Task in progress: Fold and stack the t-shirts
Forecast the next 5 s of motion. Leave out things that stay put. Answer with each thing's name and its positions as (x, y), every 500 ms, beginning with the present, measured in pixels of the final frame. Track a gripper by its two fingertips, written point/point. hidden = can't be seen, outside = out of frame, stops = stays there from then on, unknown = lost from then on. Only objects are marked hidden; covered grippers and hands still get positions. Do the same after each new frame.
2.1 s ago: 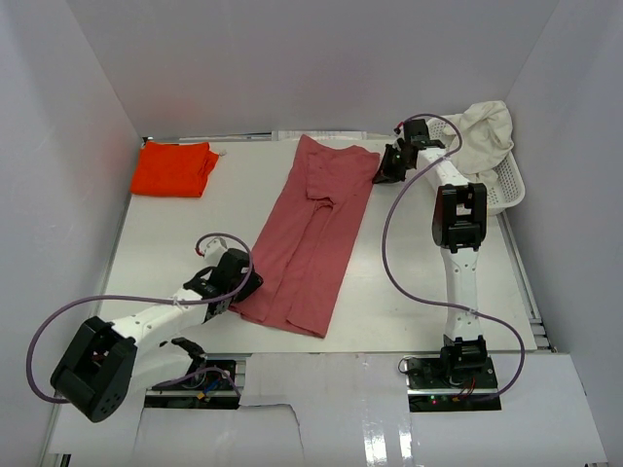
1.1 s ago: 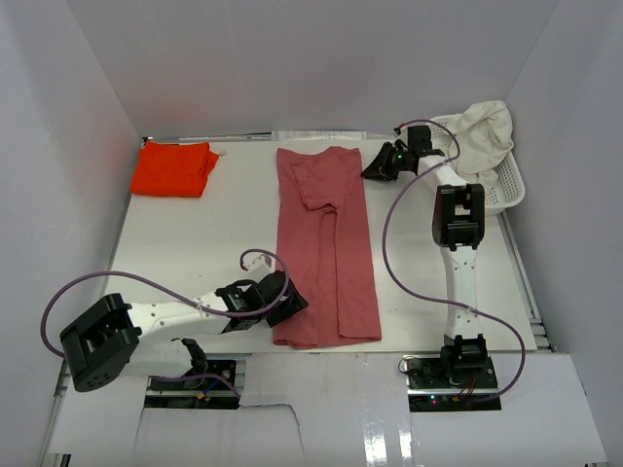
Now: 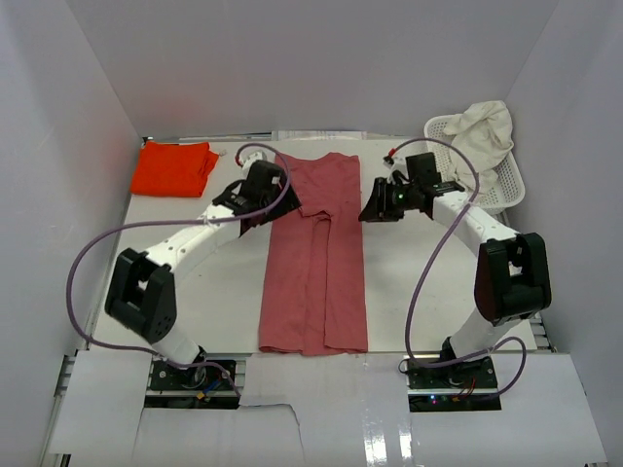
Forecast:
dusty pink t-shirt: (315, 254) (315, 254) (314, 252) (312, 247) (314, 236) (320, 233) stops
robot's left gripper: (276, 213)/(298, 203) (297, 193)/(313, 185) (304, 183)/(313, 179) (303, 176)/(310, 172) (302, 167)/(309, 162) (301, 167)/(315, 158) (282, 170)/(297, 160) (278, 226)/(294, 217) (287, 235)/(304, 228) (297, 232)/(313, 225) (302, 231)/(317, 223)
robot's right gripper: (359, 217)/(365, 218) (346, 276)/(350, 275) (350, 299)/(350, 299) (343, 294)/(343, 294) (351, 276)/(351, 276) (355, 258)/(362, 258) (349, 278)/(364, 276) (321, 313)/(335, 311) (284, 322)/(301, 322) (274, 320)/(293, 318) (281, 327)/(303, 321)

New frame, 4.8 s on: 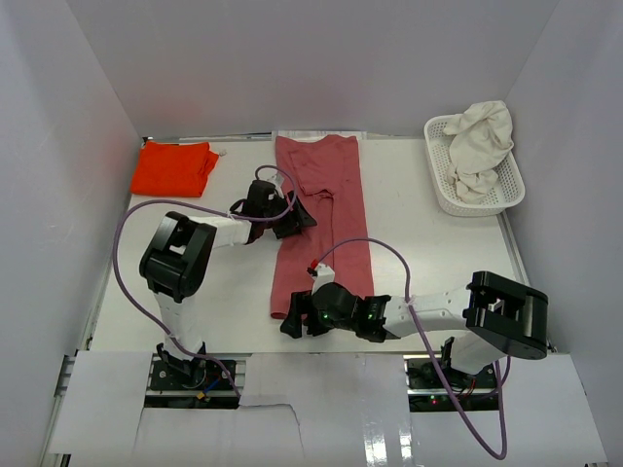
robot's left gripper: (301, 231)/(316, 223) (302, 231)/(317, 223) (302, 231)/(317, 223) (302, 231)/(318, 223) (303, 231)/(319, 224) (303, 230)/(319, 223) (303, 230)/(319, 223) (304, 231)/(319, 224) (283, 241)/(303, 232) (256, 300)/(278, 287) (268, 306)/(285, 293)
robot's right gripper: (281, 326)/(303, 321) (278, 327)/(300, 319) (274, 331)/(296, 323) (269, 329)/(291, 320) (267, 325)/(290, 316) (266, 327)/(286, 318) (267, 324)/(272, 322) (282, 322)/(296, 317) (339, 289)/(359, 290) (365, 307)/(383, 312) (361, 312)/(376, 317)

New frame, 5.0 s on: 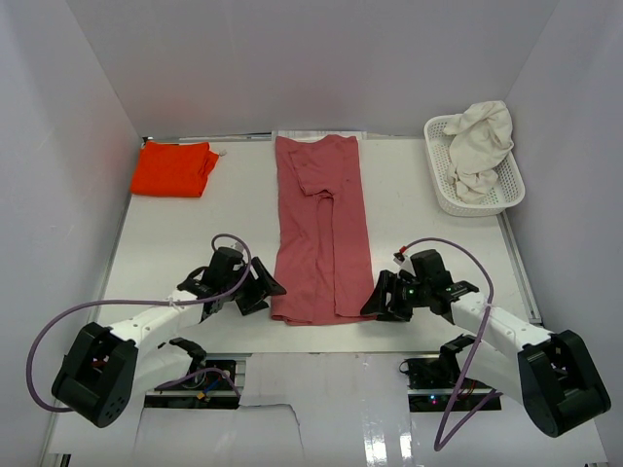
dusty pink t-shirt: (322, 232) (322, 232) (322, 232) (322, 232) (322, 223) (321, 214) (320, 199) (319, 194) stops
robot's left gripper: (267, 306)/(284, 293) (273, 311)/(289, 298) (272, 317)/(283, 309) (280, 314)/(280, 314) (277, 313)/(277, 313) (286, 272)/(286, 272) (292, 218)/(292, 218) (282, 203)/(282, 203) (286, 194)/(286, 194) stops
robot's right gripper: (361, 312)/(376, 317) (369, 312)/(374, 314) (372, 313)/(372, 313) (372, 313)/(372, 313) (373, 302)/(373, 302) (364, 267)/(364, 267) (361, 217)/(361, 217) (355, 188)/(355, 188) (356, 191)/(356, 191) (355, 186)/(355, 186) (356, 184)/(356, 184)

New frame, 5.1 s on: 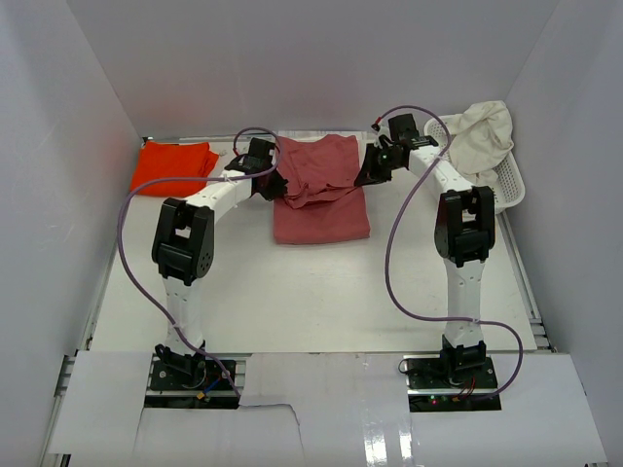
robot's left gripper: (285, 192)/(285, 192) (288, 185)/(288, 185) (273, 188)/(293, 171) (289, 192)/(289, 192) (313, 219)/(313, 219) (317, 240)/(317, 240) stops
robot's right gripper: (356, 184)/(356, 184) (356, 179)/(358, 179) (354, 175)/(364, 177) (342, 198)/(342, 198) (317, 216)/(317, 216) (307, 220)/(307, 220) (303, 198)/(304, 198) (304, 169)/(304, 169) (302, 157)/(302, 157) (290, 194)/(290, 194) (292, 203)/(292, 203)

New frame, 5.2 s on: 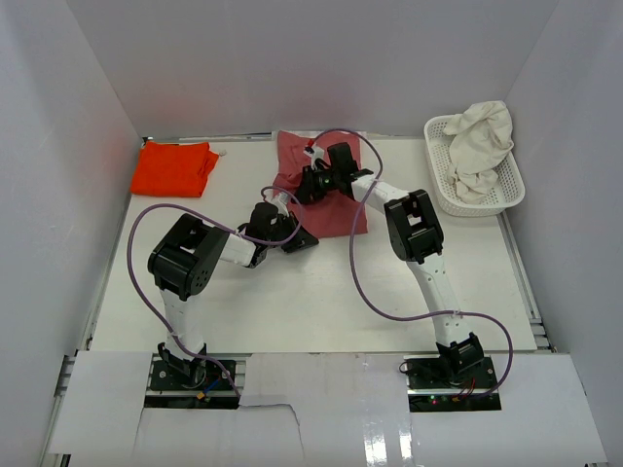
dusty pink t-shirt: (320, 185) (323, 180) (323, 180) (323, 180) (323, 180) (325, 181) (330, 191) (328, 233) (330, 258) (328, 263) (327, 264)
robot's left gripper: (317, 241)/(317, 241) (317, 241)/(317, 241) (313, 231)/(313, 231) (302, 208)/(312, 205) (301, 200)/(301, 200) (297, 208)/(297, 208) (301, 222)/(301, 222) (302, 275)/(302, 275) (295, 305)/(312, 304) (275, 307)/(296, 303) (252, 318)/(278, 310)
robot's right gripper: (293, 200)/(293, 200) (298, 174)/(298, 174) (302, 164)/(302, 164) (319, 159)/(326, 157) (347, 215)/(347, 215) (356, 225)/(356, 225) (362, 240)/(362, 240) (368, 288)/(368, 288) (379, 312)/(390, 312) (384, 329)/(399, 328) (373, 327)/(387, 327)

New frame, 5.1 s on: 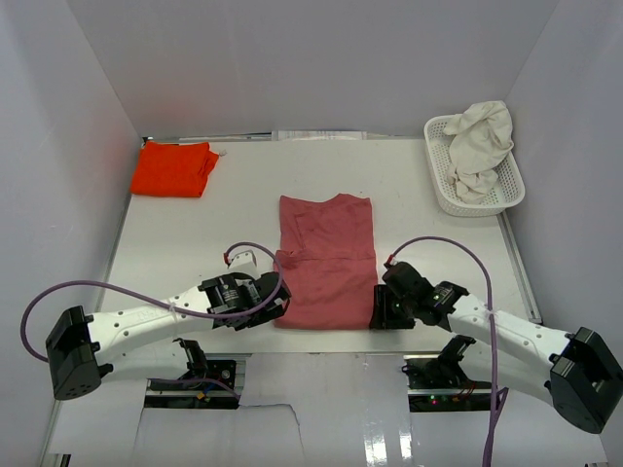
dusty pink t-shirt: (327, 264) (326, 263) (326, 263) (326, 263) (329, 266) (333, 260) (336, 250) (340, 240) (342, 232) (343, 227) (344, 223)
robot's left gripper: (251, 318)/(277, 310) (250, 325)/(275, 317) (259, 328)/(282, 319) (275, 323)/(283, 320) (282, 322)/(282, 322) (287, 324)/(287, 324) (289, 277)/(289, 277) (302, 235)/(302, 235) (301, 213)/(301, 213) (310, 191)/(310, 191) (312, 197)/(312, 197)
robot's right gripper: (371, 325)/(386, 326) (368, 320)/(369, 320) (366, 320)/(367, 320) (366, 320)/(367, 320) (371, 324)/(372, 324) (377, 331)/(378, 331) (375, 302)/(376, 302) (390, 261)/(392, 261) (388, 234)/(389, 234) (385, 213)/(387, 213) (382, 203)/(383, 203)

